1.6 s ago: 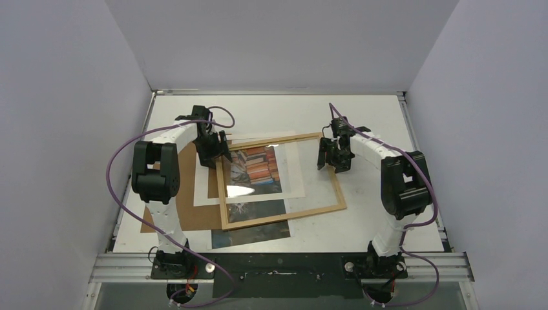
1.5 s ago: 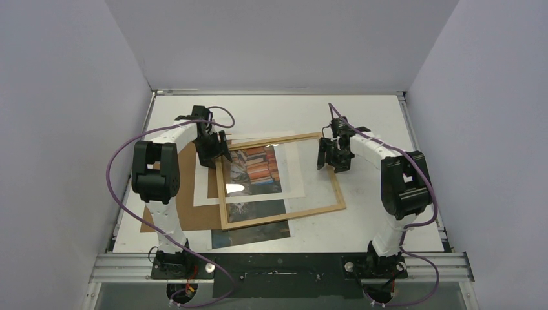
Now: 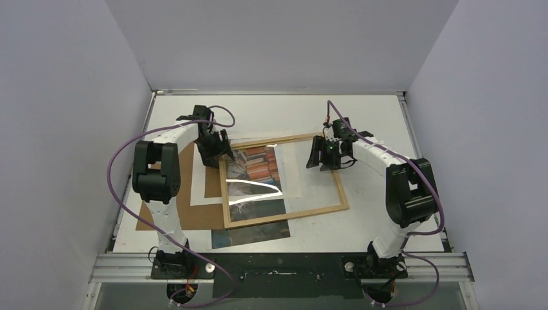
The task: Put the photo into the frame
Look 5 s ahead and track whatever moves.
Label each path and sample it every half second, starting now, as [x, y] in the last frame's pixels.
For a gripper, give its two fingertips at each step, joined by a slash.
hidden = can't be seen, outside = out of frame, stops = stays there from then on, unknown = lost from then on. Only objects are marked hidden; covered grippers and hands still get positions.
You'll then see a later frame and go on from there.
robot's left gripper: [220, 166]/[234, 159] [218, 167]/[234, 160] [217, 166]/[226, 162] [216, 165]/[222, 163] [218, 162]/[222, 160] [219, 159]/[223, 157] [219, 157]/[224, 154] [218, 156]/[223, 153] [217, 152]/[223, 149] [214, 147]/[220, 144] [210, 146]/[220, 140]
robot's right gripper: [307, 167]/[320, 169] [312, 169]/[321, 171] [319, 172]/[324, 173] [318, 170]/[320, 170] [318, 167]/[319, 167] [317, 163]/[318, 163] [316, 164]/[318, 164] [308, 158]/[317, 159] [309, 144]/[314, 146] [311, 142]/[311, 142] [313, 135]/[313, 135]

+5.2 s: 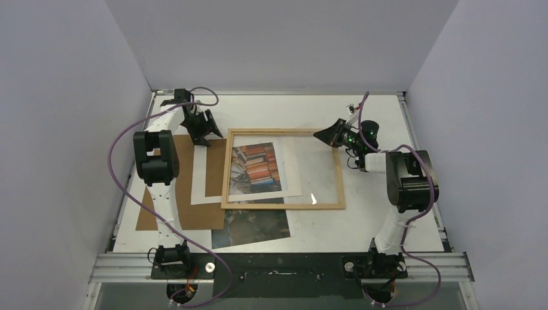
robot's left gripper: [210, 145]/[222, 137] [218, 141]/[229, 133] [234, 139]/[238, 136] [236, 137]/[240, 135] [237, 135]/[240, 132] [236, 135]/[240, 131] [239, 125]/[243, 122] [226, 116]/[237, 109] [215, 126]/[230, 119] [207, 138]/[224, 129] [203, 176]/[221, 163]
robot's right gripper: [315, 134]/[316, 134] [317, 137]/[318, 137] [317, 135]/[318, 135] [320, 131]/[321, 131] [321, 133]/[322, 133] [328, 130]/[329, 131] [334, 147]/[335, 148] [331, 153]/[332, 154] [324, 160]/[333, 165] [323, 163]/[328, 166] [324, 164]/[330, 169]

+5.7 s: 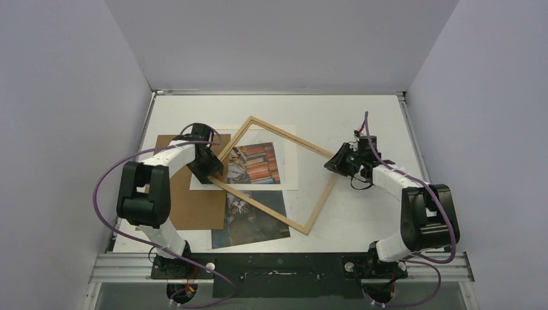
wooden picture frame: [276, 171] [282, 168] [288, 164] stops
clear plastic sheet: [276, 171] [281, 166] [287, 159] [298, 147] [314, 138] [316, 141] [314, 142] [307, 145] [282, 139] [269, 117] [262, 96]
white mat border: [244, 157] [250, 150] [257, 143] stops
robot's left gripper: [211, 182]/[220, 175] [218, 164]/[222, 162] [227, 151]/[230, 149] [223, 149]/[237, 140] [237, 139]/[251, 121] [264, 148]/[270, 125] [281, 161]/[285, 139] [284, 144]/[284, 142] [265, 120]/[265, 118] [262, 89]/[263, 89] [252, 61]/[253, 62]
robot's right gripper: [325, 165]/[328, 167] [324, 159]/[326, 159] [327, 154]/[329, 154] [334, 144]/[335, 144] [345, 115]/[346, 117] [353, 127]/[354, 129] [352, 135]/[352, 137] [352, 140]/[352, 154] [368, 141]/[379, 165] [318, 108]/[333, 116] [321, 82]/[332, 83]

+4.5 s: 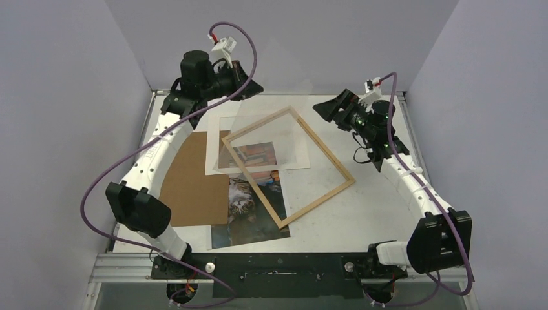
wooden picture frame: [287, 164] [287, 164] [287, 164] [287, 164] [286, 164] [283, 166] [279, 168] stops
clear plastic sheet: [268, 116] [261, 94] [263, 89] [266, 85] [267, 90] [264, 128] [266, 132] [274, 129] [272, 126] [271, 125] [267, 126]
white mat border: [257, 143] [257, 143] [257, 143] [257, 143] [256, 144] [252, 147] [250, 148] stops
robot's left gripper: [262, 88]/[263, 88] [250, 58]/[252, 59] [234, 30]/[235, 31] [217, 25]/[218, 25] [196, 44]/[211, 38] [191, 139]/[206, 124] [198, 151]/[213, 137] [223, 158]/[235, 149] [220, 157]/[234, 149] [213, 165]/[228, 157] [222, 160]/[224, 159]
robot's right gripper: [316, 106]/[330, 113] [322, 81]/[333, 82] [317, 65]/[317, 59] [319, 65]/[318, 64] [313, 72]/[313, 72] [293, 124]/[294, 125] [291, 101]/[292, 102] [290, 96]/[291, 96] stops

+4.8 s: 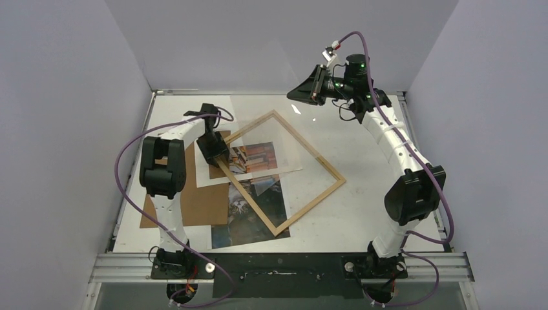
clear plastic sheet: [268, 125] [266, 129] [264, 141] [256, 138] [257, 141] [266, 154] [271, 161] stops
robot's left gripper: [218, 166]/[227, 161] [224, 147]/[226, 146] [221, 143]/[228, 140] [201, 130]/[208, 124] [199, 135]/[206, 129] [204, 141]/[213, 133] [213, 144]/[219, 138] [218, 140]/[222, 137] [217, 140]/[223, 134] stops
robot's right gripper: [288, 95]/[288, 96] [287, 95]/[288, 96] [279, 115]/[280, 116] [273, 112]/[274, 113] [273, 126]/[273, 127] [294, 139]/[294, 140] [295, 145]/[295, 145] [296, 149]/[297, 149] [295, 144]/[296, 145] stops

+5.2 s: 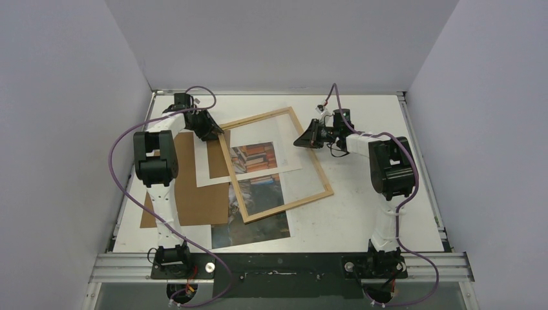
robot's left gripper: [219, 137]/[224, 133] [218, 137]/[224, 131] [217, 136]/[224, 128] [216, 135]/[223, 127] [216, 135]/[223, 126] [216, 135]/[223, 126] [215, 135]/[223, 126] [212, 135]/[221, 127] [209, 142]/[217, 136] [208, 147]/[214, 143] [207, 148]/[212, 144]
robot's right gripper: [294, 143]/[295, 144] [292, 141]/[293, 141] [292, 136]/[292, 137] [291, 136]/[292, 136] [290, 141]/[292, 142] [289, 141]/[296, 144] [291, 140]/[302, 143] [301, 137]/[316, 139] [306, 147]/[317, 146] [310, 153]/[315, 153] [319, 154]/[323, 154]

